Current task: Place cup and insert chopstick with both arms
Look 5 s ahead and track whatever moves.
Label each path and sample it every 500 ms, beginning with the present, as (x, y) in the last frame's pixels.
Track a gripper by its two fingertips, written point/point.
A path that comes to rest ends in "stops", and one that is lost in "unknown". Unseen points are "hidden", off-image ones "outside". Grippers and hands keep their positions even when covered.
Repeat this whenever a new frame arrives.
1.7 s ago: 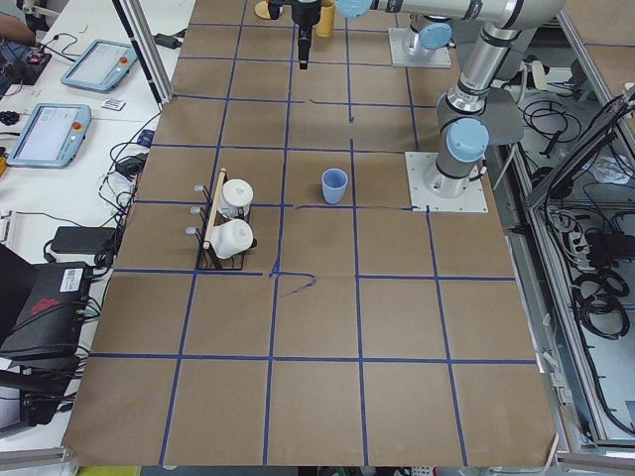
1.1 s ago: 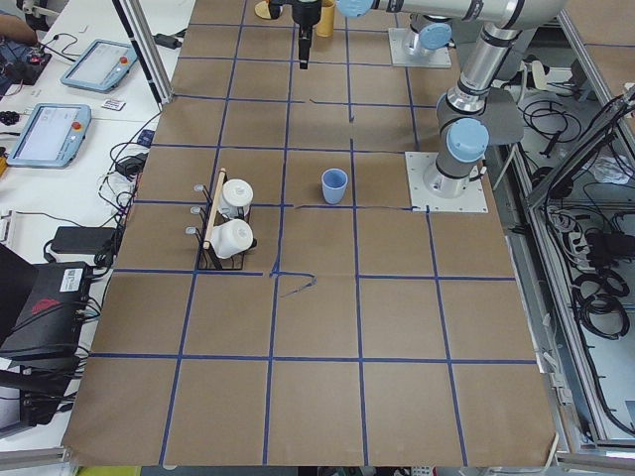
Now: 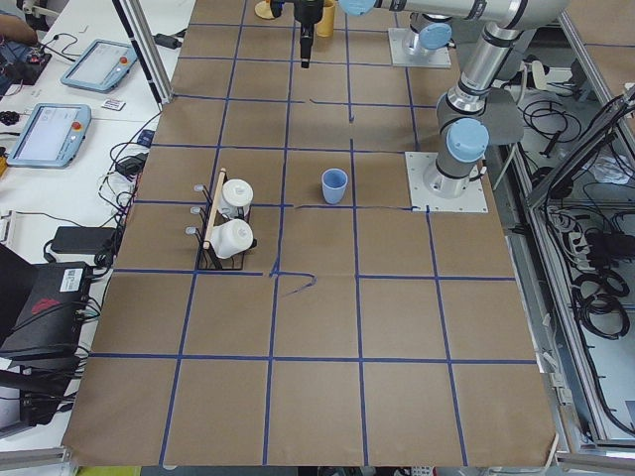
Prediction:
robot's left gripper: (305, 69)/(307, 50) (305, 70)/(307, 51) (305, 70)/(306, 51) (305, 70)/(307, 51) (305, 70)/(307, 51) (308, 76)/(310, 56) (317, 100)/(319, 81) (330, 151)/(332, 131) (337, 176)/(338, 157) (340, 179)/(341, 168) (334, 174)/(334, 173)

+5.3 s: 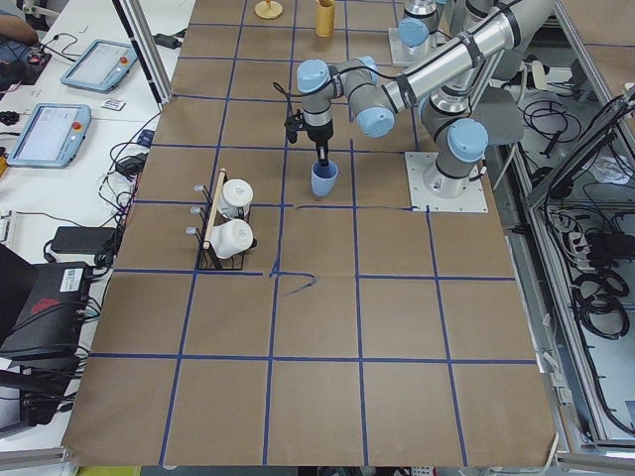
light blue cup: (323, 178) (311, 149) (298, 119) (287, 93) (287, 90) stops
pink chopstick: hidden hidden hidden hidden hidden hidden hidden (299, 19) (292, 36) (287, 46) (283, 53)
robot's left gripper: (326, 167)/(326, 166) (306, 138)/(306, 137) (288, 103)/(288, 102) (290, 82)/(290, 81) (295, 78)/(295, 77) (291, 79)/(292, 67) (292, 64)/(293, 47) (314, 68)/(315, 51) (307, 74)/(312, 55) (301, 72)/(306, 53) (298, 71)/(303, 52)
robot's right gripper: outside outside outside outside outside outside outside outside (285, 15)/(286, 13) (281, 24)/(281, 23) (278, 30)/(279, 29)

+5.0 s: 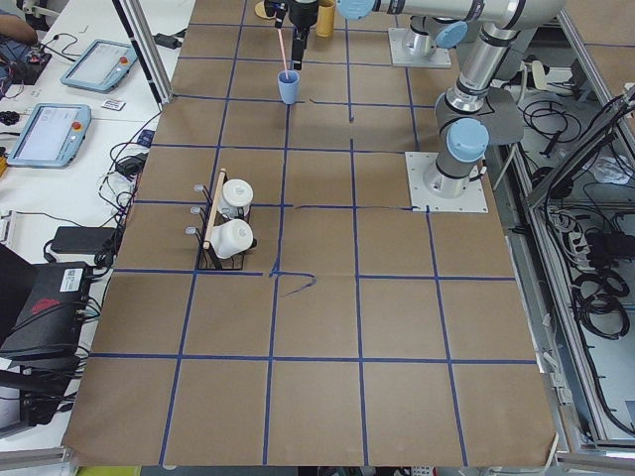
pink chopstick: (283, 53) (285, 59) (286, 66) (283, 68) stops
robot's right gripper: (278, 30)/(279, 29) (279, 37)/(279, 35) (281, 41)/(282, 40) (283, 43)/(283, 42) (281, 41)/(282, 38) (274, 27)/(278, 20) (280, 6)/outside outside outside outside outside

